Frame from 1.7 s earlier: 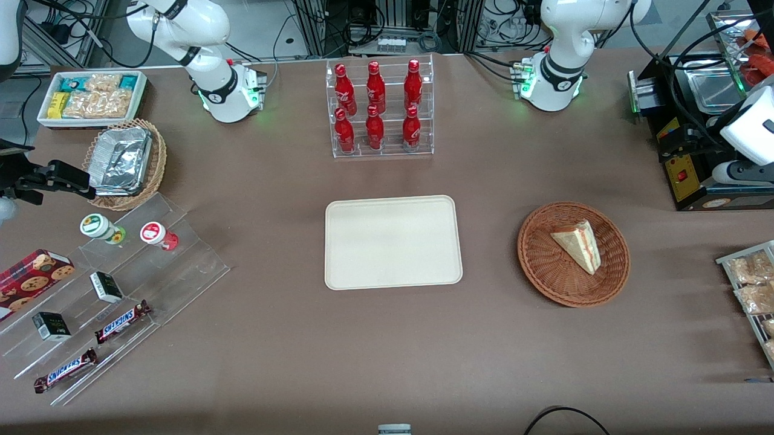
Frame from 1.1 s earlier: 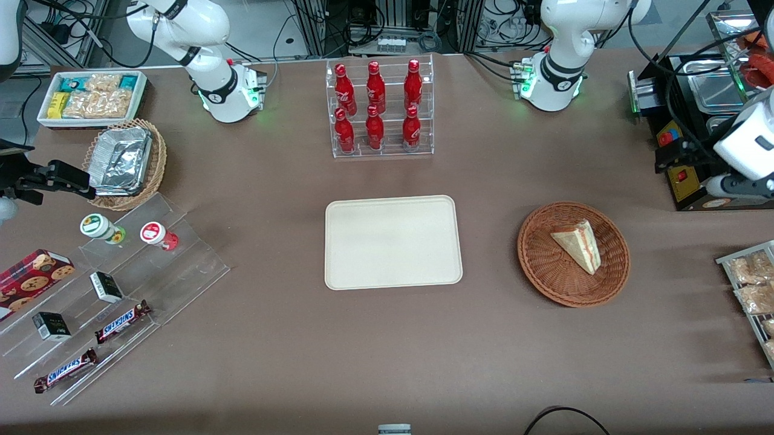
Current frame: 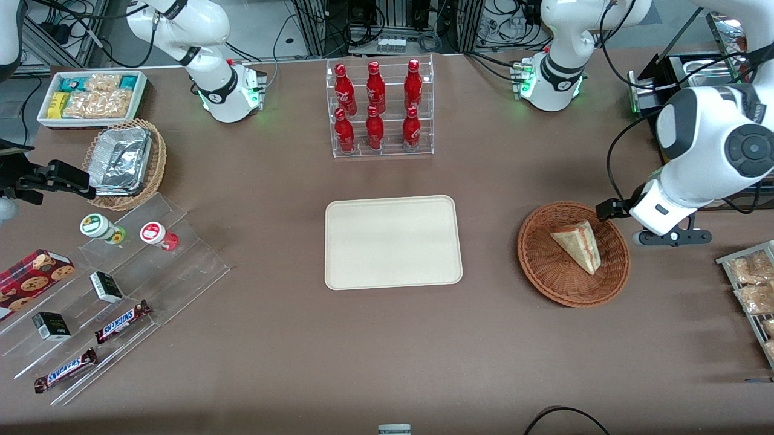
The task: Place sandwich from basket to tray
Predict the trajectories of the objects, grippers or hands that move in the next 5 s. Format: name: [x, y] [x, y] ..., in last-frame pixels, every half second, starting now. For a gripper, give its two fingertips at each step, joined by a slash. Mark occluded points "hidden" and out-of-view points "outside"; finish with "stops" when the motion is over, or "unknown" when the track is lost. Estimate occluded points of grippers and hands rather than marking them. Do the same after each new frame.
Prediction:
triangular sandwich: [579, 245] [579, 245] [579, 245] [579, 245] [579, 245] [579, 245] [571, 244] [560, 242] [532, 241] [472, 243] [418, 244]
gripper: [602, 218]/[642, 217] [587, 229]/[621, 218] [578, 239]/[606, 220] [572, 243]/[599, 224] [568, 242]/[594, 224] [565, 244]/[590, 226] [572, 235]/[582, 228] [577, 230]/[583, 226] [524, 223]/[531, 221] [454, 224]/[461, 222] [410, 227]/[417, 226]

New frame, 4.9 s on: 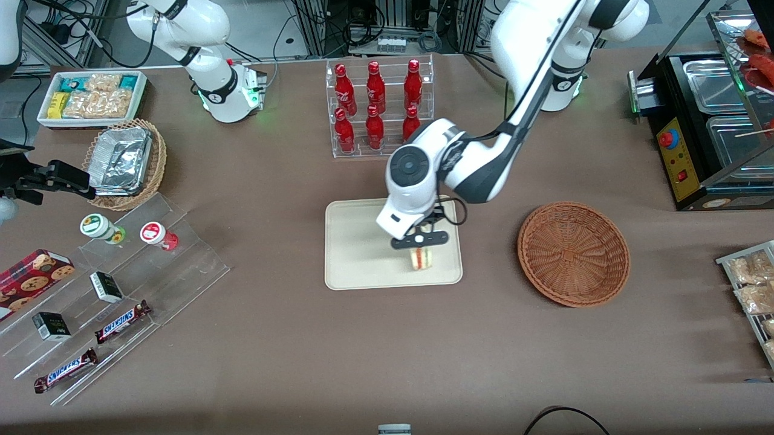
triangular sandwich: [420, 244] [408, 244] [396, 243] [388, 243] stops
gripper: [415, 227]/[422, 226] [388, 228]/[394, 228] [385, 228]/[391, 227] [387, 229]/[393, 228] [379, 228]/[401, 228] [373, 223]/[406, 222] [379, 214]/[416, 212] [434, 227]/[475, 222] [504, 236]/[548, 231] [551, 224]/[596, 222] [605, 175]/[651, 176]

